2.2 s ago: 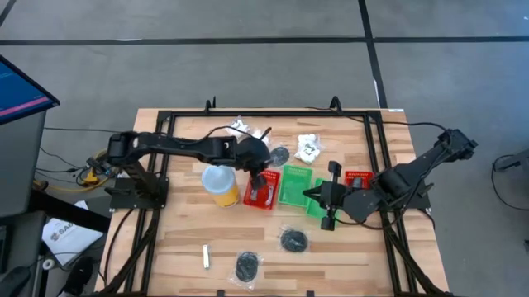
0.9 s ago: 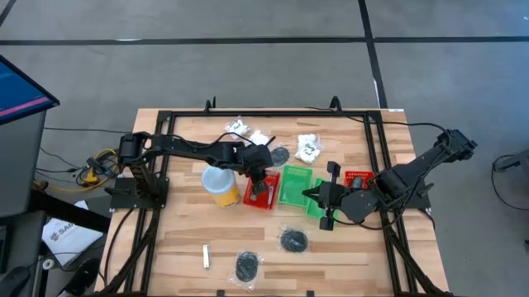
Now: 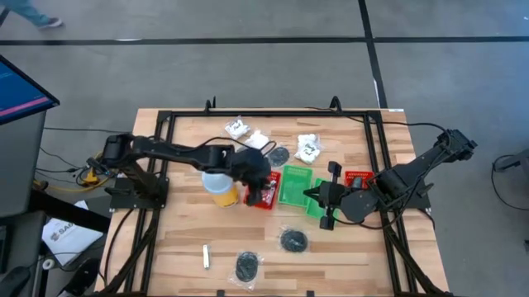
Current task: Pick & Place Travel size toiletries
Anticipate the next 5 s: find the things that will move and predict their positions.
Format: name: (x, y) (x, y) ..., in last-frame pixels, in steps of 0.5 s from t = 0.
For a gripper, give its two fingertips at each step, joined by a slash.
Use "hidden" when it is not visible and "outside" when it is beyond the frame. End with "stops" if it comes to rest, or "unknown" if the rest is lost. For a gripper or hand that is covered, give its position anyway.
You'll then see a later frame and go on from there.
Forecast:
robot's left gripper: (270, 185)/(270, 190) (264, 221)/(262, 227) (250, 242)/(249, 247) (236, 248)/(236, 253) (232, 252)/(232, 256) (234, 256)/(235, 260) (237, 250)/(238, 255) (234, 246)/(236, 254) (236, 245)/(238, 252) (240, 248)/(242, 254) (240, 252)/(240, 252)
robot's right gripper: (303, 192)/(303, 192) (301, 210)/(301, 210) (298, 222)/(298, 222) stops

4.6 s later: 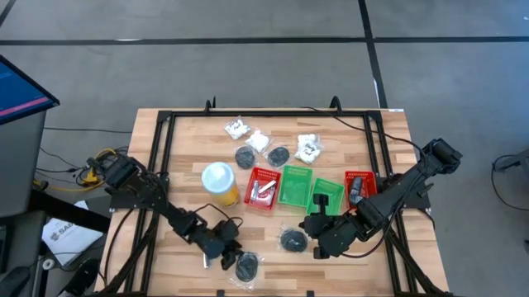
black disc in clear wrapper: (246, 267) (246, 268) (254, 268) (264, 238) (262, 220) (257, 215) (256, 212) (258, 208) (262, 204) (271, 198) (288, 195)
robot's left gripper: (240, 249)/(241, 254) (241, 253)/(241, 253) (251, 252)/(251, 252) (260, 242)/(260, 242) (257, 223)/(257, 223) (250, 212)/(250, 212) (250, 212)/(250, 212) (255, 199)/(255, 199) (256, 193)/(256, 193) (255, 184)/(255, 186) (253, 189)/(253, 193)
robot's right gripper: (299, 225)/(299, 225) (299, 225)/(299, 225) (299, 225)/(299, 225) (298, 226)/(298, 226) (291, 221)/(291, 221) (277, 213)/(278, 202) (267, 216)/(267, 199) (263, 212)/(262, 198) (262, 205)/(262, 203) (269, 198)/(269, 197) (294, 192)/(294, 191)

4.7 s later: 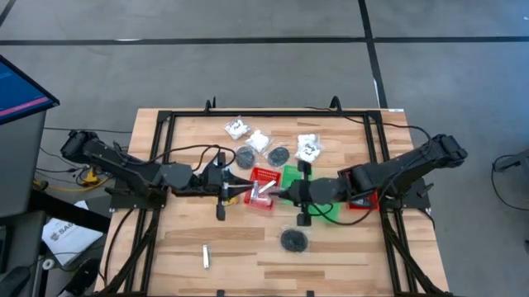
black disc in clear wrapper: (277, 196) (295, 194) (313, 193) (326, 190) (329, 185) (331, 181) (330, 181) (330, 182) (325, 188) stops
robot's right gripper: (279, 195)/(279, 194) (301, 192)/(302, 191) (315, 193)/(315, 192) (324, 190)/(325, 189) (329, 182)/(329, 181) (330, 175)/(331, 174) (329, 177)/(331, 174) (326, 181)/(333, 171) (320, 192)/(326, 180) (314, 217)/(316, 204) (310, 230)/(312, 216)

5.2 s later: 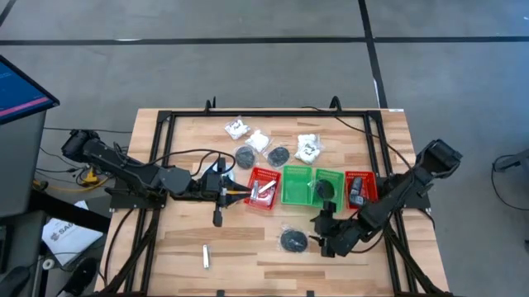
black disc in clear wrapper: (293, 241) (293, 240) (294, 240) (295, 240) (298, 231) (309, 214) (320, 197) (326, 186) (327, 185) (326, 188) (326, 189)
robot's right gripper: (309, 236)/(310, 222) (309, 239)/(310, 226) (309, 234)/(309, 233) (311, 233)/(311, 233) (310, 226)/(310, 226) (318, 211)/(318, 211) (330, 194)/(330, 194) (339, 182)/(339, 182) (339, 181)/(339, 181) (337, 186)/(337, 186) (333, 187)/(333, 186)

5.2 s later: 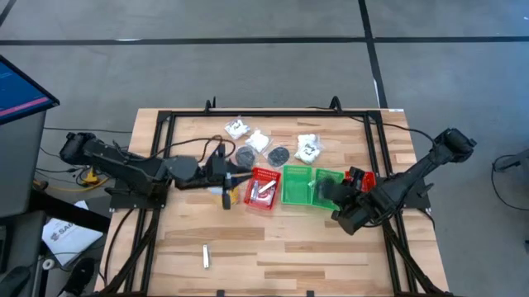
robot's left gripper: (255, 170)/(256, 173) (252, 132)/(253, 134) (241, 112)/(243, 114) (236, 112)/(238, 113) (234, 119)/(236, 120) (231, 124)/(235, 127) (229, 127)/(233, 130) (228, 126)/(231, 129) (230, 126)/(230, 127) (229, 123)/(229, 123) (229, 118)/(229, 118)
robot's right gripper: (330, 189)/(332, 185) (324, 185)/(329, 174) (320, 181)/(327, 170) (320, 180)/(327, 169) (320, 180)/(326, 169) (319, 180)/(326, 169) (319, 181)/(325, 170) (318, 181)/(325, 170) (318, 181)/(325, 170) (318, 181)/(325, 170) (315, 178)/(322, 167)

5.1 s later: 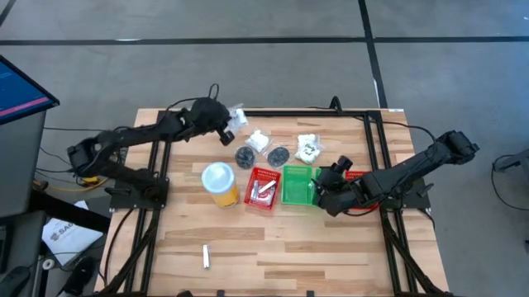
clear packet of white items: (235, 120) (241, 135) (248, 147) (253, 152) (259, 157) (269, 159) (269, 161) (270, 164) (279, 171) (287, 179) (296, 185)
yellow canister with white lid: (221, 184) (218, 190) (216, 195) stops
robot's left gripper: (231, 118)/(231, 118) (239, 133)/(239, 133) (242, 141)/(242, 141) (248, 153)/(248, 153) (254, 157)/(254, 157) (264, 158)/(264, 158) (264, 158)/(264, 158) (263, 159)/(264, 161) (260, 161)/(261, 163) (260, 167)/(261, 170) (260, 174)/(261, 177)
robot's right gripper: (312, 178)/(319, 167) (293, 172)/(301, 162) (279, 168)/(284, 157) (272, 157)/(277, 147) (270, 158)/(274, 147) (270, 158)/(274, 149) (272, 154)/(272, 154) (274, 155)/(274, 155) (280, 158)/(280, 158) (286, 173)/(286, 173) (294, 180)/(294, 180)

